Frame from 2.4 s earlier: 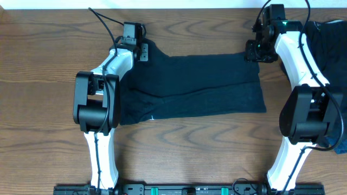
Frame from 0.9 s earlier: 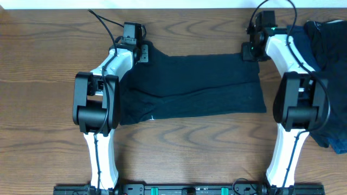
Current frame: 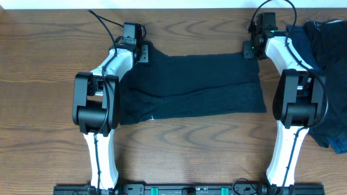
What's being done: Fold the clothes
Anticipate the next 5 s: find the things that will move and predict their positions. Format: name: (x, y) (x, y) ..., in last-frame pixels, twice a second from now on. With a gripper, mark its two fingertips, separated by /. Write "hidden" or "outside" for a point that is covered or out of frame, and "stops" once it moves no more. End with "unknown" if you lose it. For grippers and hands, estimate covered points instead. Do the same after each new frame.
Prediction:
dark teal shirt: (188, 85) (188, 85) (189, 87) (189, 92) (189, 100) (189, 102) stops
robot's left gripper: (136, 54)/(137, 54) (136, 54)/(137, 54) (130, 47)/(130, 47) (123, 77)/(123, 77) (122, 93)/(122, 93) (127, 109)/(127, 109) (114, 116)/(127, 113) (122, 99)/(128, 97) (132, 102)/(133, 102) (133, 108)/(134, 108) (133, 108)/(134, 108)
robot's right gripper: (246, 54)/(254, 53) (249, 53)/(249, 53) (250, 55)/(250, 55) (255, 69)/(255, 69) (255, 90)/(255, 90) (260, 98)/(260, 98) (252, 96)/(266, 100) (245, 82)/(245, 82) (212, 95)/(212, 95) (208, 102)/(208, 102) (214, 112)/(214, 112)

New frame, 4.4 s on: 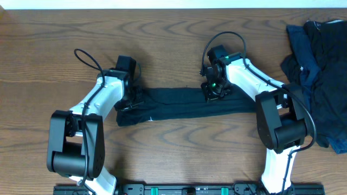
robot's left gripper: (133, 106)/(134, 106) (133, 108)/(134, 108) (133, 108)/(134, 108) (133, 108)/(134, 108) (133, 108)/(134, 108) (133, 108)/(134, 108) (133, 108)/(134, 108) (131, 99)/(131, 99) (109, 89)/(111, 88) (114, 89)/(116, 88) (126, 94)/(127, 94)
robot's right gripper: (208, 101)/(208, 101) (214, 112)/(214, 112) (215, 103)/(215, 103) (216, 99)/(217, 98) (219, 111)/(220, 111) (222, 118)/(222, 118) (209, 92)/(215, 91) (185, 97)/(189, 90) (167, 102)/(169, 93) (170, 109)/(172, 101) (198, 97)/(200, 95)

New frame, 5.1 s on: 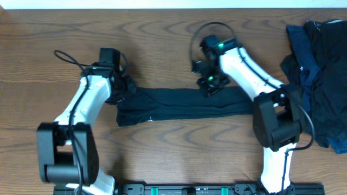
dark teal shirt: (188, 103) (188, 103) (189, 95) (190, 92) stops
robot's left gripper: (129, 96)/(130, 95) (132, 101)/(133, 100) (131, 87)/(131, 87) (126, 73)/(129, 72) (128, 85)/(128, 85) (130, 93)/(130, 92) stops
robot's right gripper: (206, 96)/(208, 95) (213, 102)/(213, 102) (213, 89)/(213, 89) (200, 76)/(207, 73) (165, 88)/(169, 83) (167, 91)/(172, 87) (168, 91)/(172, 88) (165, 94)/(172, 90) (176, 103)/(181, 94) (176, 104)/(179, 92) (176, 100)/(179, 89)

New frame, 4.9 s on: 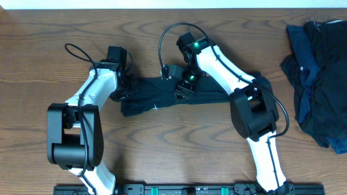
robot's right gripper: (176, 100)/(179, 88) (178, 105)/(181, 95) (175, 99)/(179, 87) (175, 100)/(179, 87) (176, 102)/(180, 90) (176, 103)/(180, 92) (178, 105)/(182, 97) (180, 105)/(185, 97) (180, 111)/(185, 103) (177, 118)/(184, 109) (172, 119)/(186, 108)

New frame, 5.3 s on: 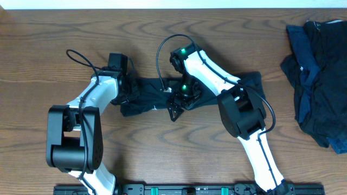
robot's right gripper: (173, 120)/(188, 109) (171, 120)/(186, 111) (170, 120)/(185, 110) (169, 118)/(184, 107) (173, 116)/(188, 106) (184, 109)/(198, 99) (192, 109)/(207, 100) (195, 116)/(211, 108) (195, 117)/(211, 109) (216, 92)/(239, 85) (218, 99)/(240, 93)

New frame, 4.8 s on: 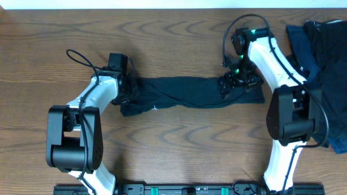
dark teal shirt: (191, 93) (191, 93) (191, 94) (191, 94) (191, 93) (191, 93) (193, 92) (197, 92) stops
robot's left gripper: (128, 98)/(133, 96) (128, 98)/(134, 96) (128, 98)/(134, 96) (128, 98)/(134, 96) (127, 98)/(134, 95) (127, 98)/(134, 95) (122, 91)/(130, 88) (113, 71)/(123, 67) (110, 75)/(120, 71) stops
robot's right gripper: (223, 98)/(245, 92) (217, 102)/(238, 97) (223, 115)/(245, 111) (238, 92)/(263, 90) (249, 83)/(275, 84) (245, 87)/(266, 88) (250, 86)/(260, 86) (255, 85)/(258, 86) (253, 88)/(270, 89) (259, 85)/(274, 87) (260, 86)/(274, 87)

